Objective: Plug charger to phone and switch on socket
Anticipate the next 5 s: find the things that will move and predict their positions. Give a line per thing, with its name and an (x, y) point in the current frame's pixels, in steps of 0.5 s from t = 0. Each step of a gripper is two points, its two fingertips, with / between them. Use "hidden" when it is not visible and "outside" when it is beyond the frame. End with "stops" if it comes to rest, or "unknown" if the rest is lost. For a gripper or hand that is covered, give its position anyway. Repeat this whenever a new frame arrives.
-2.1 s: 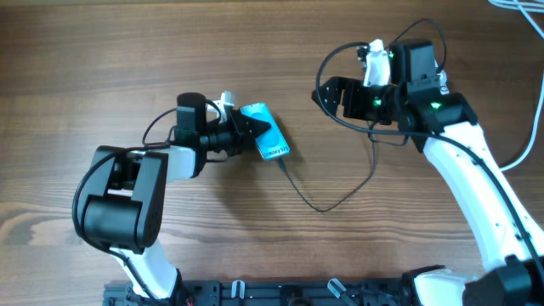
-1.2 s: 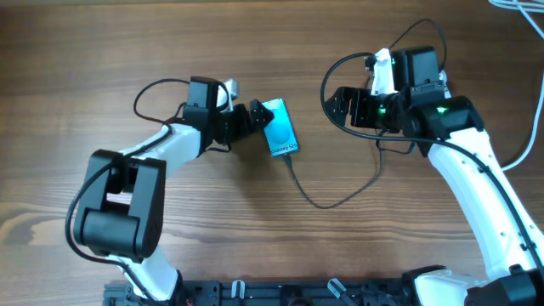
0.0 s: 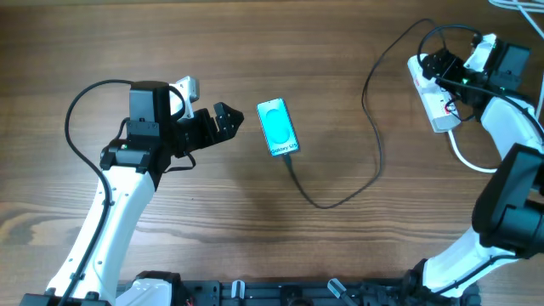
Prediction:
robot's right gripper: (424, 60)/(454, 76) (422, 67)/(449, 84) (420, 68)/(446, 84) (418, 67)/(443, 83) (420, 70)/(446, 86) (420, 71)/(446, 87) (419, 71)/(445, 86) (418, 71)/(443, 87) (414, 72)/(438, 87) (434, 54)/(464, 70) (391, 86)/(427, 94)

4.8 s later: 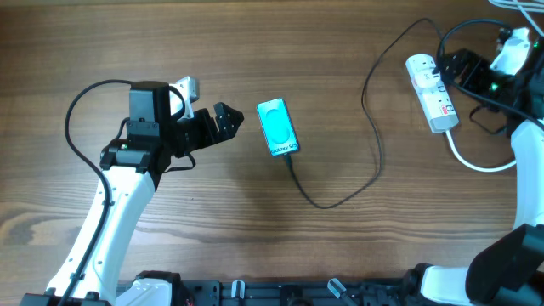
robot's left gripper: (209, 128)/(241, 118) (209, 128)/(241, 118) (209, 128)/(241, 117) (209, 128)/(241, 117) (209, 128)/(241, 118) (209, 128)/(240, 117) (209, 128)/(240, 117) (209, 128)/(240, 117) (183, 128)/(221, 121) (143, 193)/(190, 191) (172, 165)/(215, 175)
robot's right gripper: (436, 63)/(470, 79) (366, 113)/(409, 111) (370, 132)/(413, 135) (373, 120)/(418, 119) (376, 149)/(424, 132) (369, 169)/(413, 152) (365, 168)/(405, 154) stops

